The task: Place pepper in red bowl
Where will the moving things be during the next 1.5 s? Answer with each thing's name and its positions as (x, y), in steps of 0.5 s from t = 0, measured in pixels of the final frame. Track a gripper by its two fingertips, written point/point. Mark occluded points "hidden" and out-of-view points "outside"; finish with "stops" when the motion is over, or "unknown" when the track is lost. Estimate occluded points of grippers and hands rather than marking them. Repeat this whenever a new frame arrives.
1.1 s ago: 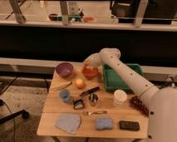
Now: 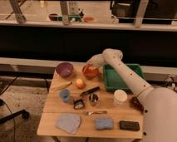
robot's right gripper: (89, 66)/(86, 62) (89, 66)/(87, 63) (92, 70)/(85, 59) (93, 71)/(84, 58)

